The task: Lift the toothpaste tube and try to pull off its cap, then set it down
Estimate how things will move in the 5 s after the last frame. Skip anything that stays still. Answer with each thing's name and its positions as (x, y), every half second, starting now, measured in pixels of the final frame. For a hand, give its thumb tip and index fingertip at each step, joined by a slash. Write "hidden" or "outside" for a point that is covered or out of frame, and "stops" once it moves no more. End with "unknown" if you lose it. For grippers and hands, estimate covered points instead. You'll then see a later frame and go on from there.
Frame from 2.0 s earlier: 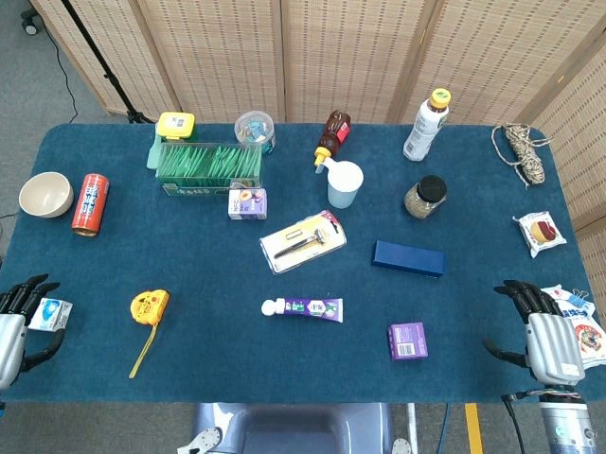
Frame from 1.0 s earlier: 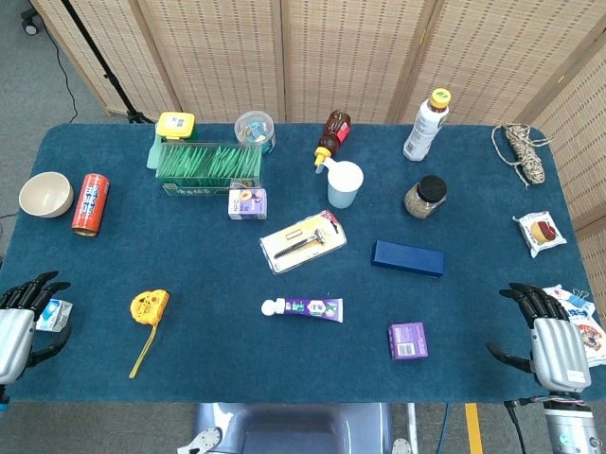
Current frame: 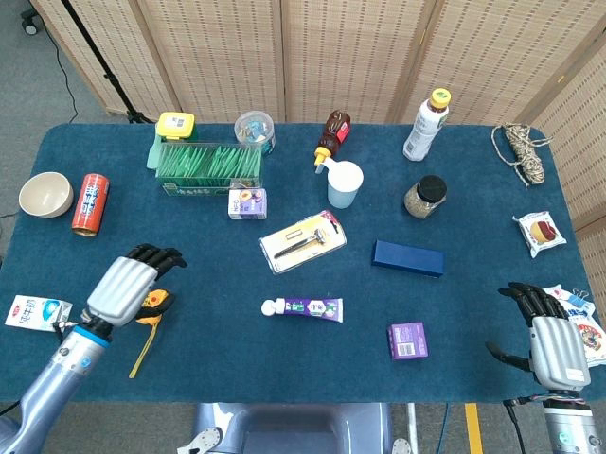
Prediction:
purple toothpaste tube: (304, 308) (304, 308) (304, 308) (304, 308) (304, 308) (300, 309) (276, 299) (197, 273) (176, 273) (233, 279) (233, 279)
left robot hand: (173, 295)/(187, 265) (228, 302)/(242, 274) (263, 310)/(275, 283) (278, 315)/(288, 289) (283, 318)/(292, 294) (284, 319)/(290, 297) (258, 302)/(266, 282) (201, 286)/(210, 266) (192, 289)/(204, 272) (228, 283)/(254, 236) (225, 283)/(242, 253)
right robot hand: (486, 342)/(498, 290) (492, 345)/(506, 293) (500, 348)/(514, 295) (507, 351)/(523, 299) (512, 354)/(530, 302) (515, 357)/(534, 304) (513, 356)/(532, 303) (510, 355)/(529, 302) (511, 356)/(531, 303) (519, 359)/(540, 306) (514, 357)/(534, 304)

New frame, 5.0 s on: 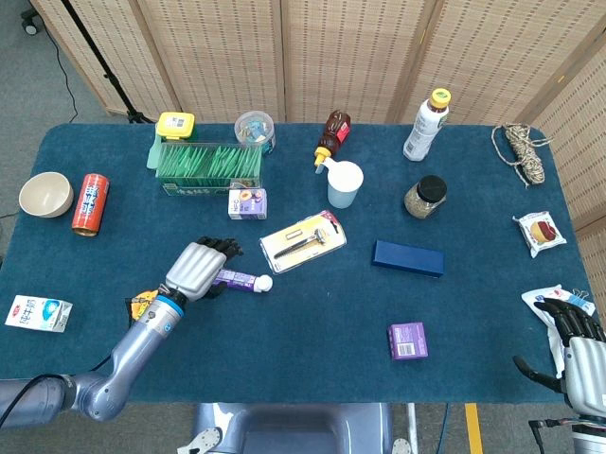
purple toothpaste tube: (233, 279) (233, 279) (233, 279) (233, 280) (231, 282) (229, 285) (223, 282) (220, 270) (230, 261) (249, 258) (268, 261)
left robot hand: (225, 283)/(242, 253) (235, 290)/(251, 266) (238, 289)/(250, 269) (238, 292)/(248, 273) (238, 294)/(246, 277) (235, 296)/(243, 279) (229, 292)/(236, 276) (226, 278)/(232, 262) (235, 268)/(242, 252) (253, 265)/(260, 248) (271, 268)/(279, 252)
right robot hand: (514, 357)/(534, 304) (514, 358)/(535, 305) (516, 358)/(536, 304) (516, 358)/(537, 304) (517, 359)/(538, 305) (515, 358)/(536, 303) (506, 350)/(526, 295) (479, 337)/(492, 279) (442, 329)/(448, 271) (404, 327)/(404, 271) (387, 327)/(380, 266)

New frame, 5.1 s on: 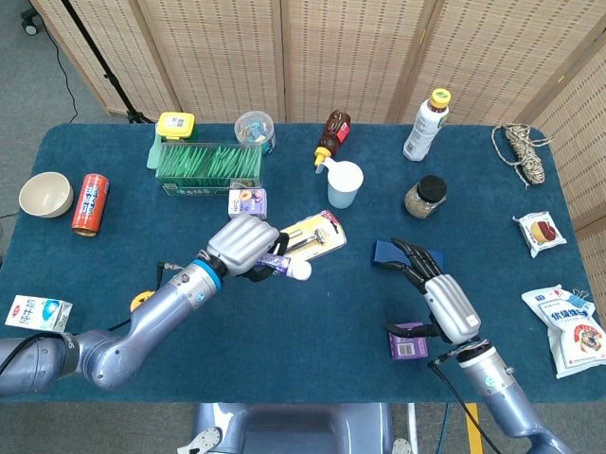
purple toothpaste tube: (271, 262) (289, 263) (298, 261) (303, 262) (307, 264) (307, 262) (304, 262) (301, 261) stops
left robot hand: (274, 269)/(281, 253) (289, 269)/(297, 254) (297, 268)/(305, 253) (302, 268)/(309, 255) (306, 270)/(313, 256) (307, 267)/(313, 254) (304, 268)/(311, 253) stops
right robot hand: (385, 327)/(378, 265) (369, 322)/(361, 264) (362, 319)/(354, 273) (353, 321)/(342, 268) (345, 323)/(332, 270) (347, 324)/(336, 271) (351, 323)/(340, 271) (351, 323)/(339, 271) (348, 323)/(336, 274) (342, 322)/(332, 278) (357, 314)/(351, 252)

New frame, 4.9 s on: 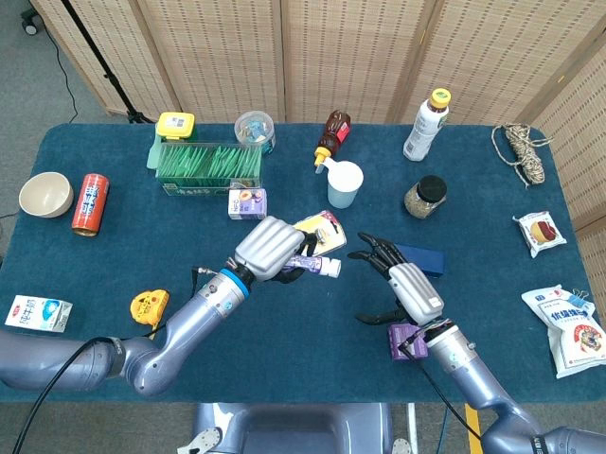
purple toothpaste tube: (298, 262) (289, 257) (292, 258) (307, 261) (327, 265) (333, 265) (330, 262) stops
left robot hand: (304, 269)/(310, 254) (293, 264)/(298, 249) (297, 265)/(302, 250) (311, 268)/(317, 253) (330, 272)/(336, 257) stops
right robot hand: (355, 316)/(347, 255) (367, 305)/(377, 231) (403, 270)/(393, 230) (413, 256)/(395, 226) (407, 261)/(386, 225) (398, 260)/(378, 222) (384, 255)/(367, 217) (373, 255)/(357, 216) (368, 252)/(352, 216) stops

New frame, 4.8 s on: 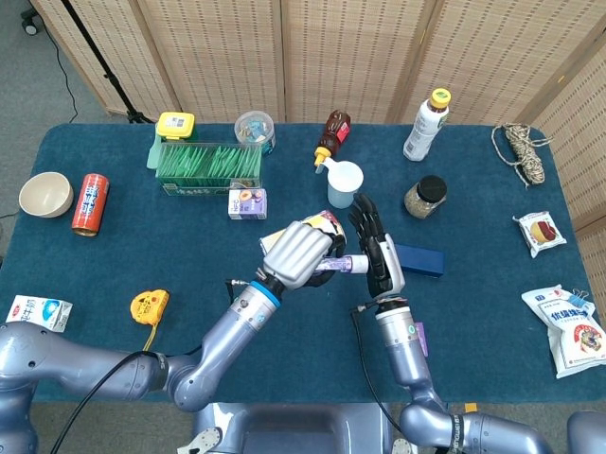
purple toothpaste tube: (328, 263) (325, 263) (327, 262) (329, 266) (329, 266) (329, 265) (321, 265) (301, 265) (285, 278) (279, 288) (282, 291)
left robot hand: (334, 270)/(340, 255) (331, 270)/(337, 255) (333, 270)/(339, 254) (335, 272)/(341, 258) (335, 272)/(341, 258) (334, 271)/(342, 257) (328, 271)/(334, 256) (309, 272)/(314, 258) (292, 285)/(299, 271) (283, 294)/(296, 273) (260, 277)/(276, 253)
right robot hand: (367, 253)/(349, 216) (366, 253)/(348, 216) (366, 253)/(348, 216) (370, 252)/(352, 215) (369, 253)/(349, 217) (368, 253)/(348, 218) (370, 254)/(351, 218) (387, 248)/(371, 217) (413, 245)/(402, 206) (431, 242)/(420, 202) (435, 245)/(433, 198)

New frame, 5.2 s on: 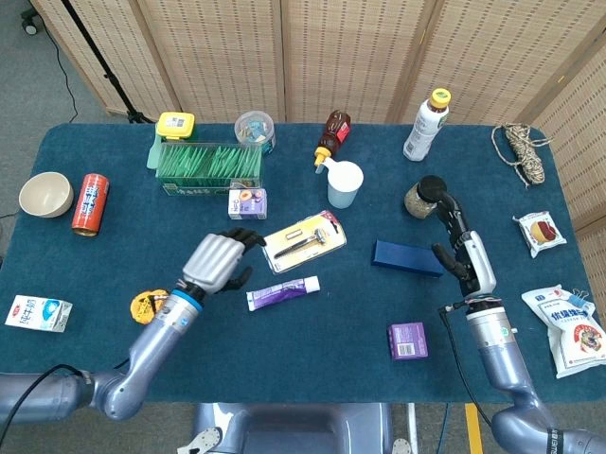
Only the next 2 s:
left robot hand: (250, 269)/(265, 244) (152, 256)/(160, 242) (62, 278)/(68, 269) (18, 315)/(22, 287) (11, 324)/(16, 297)
right robot hand: (435, 246)/(438, 196) (420, 272)/(453, 202) (442, 288)/(466, 220) (477, 313)/(499, 245) (489, 326)/(512, 258)

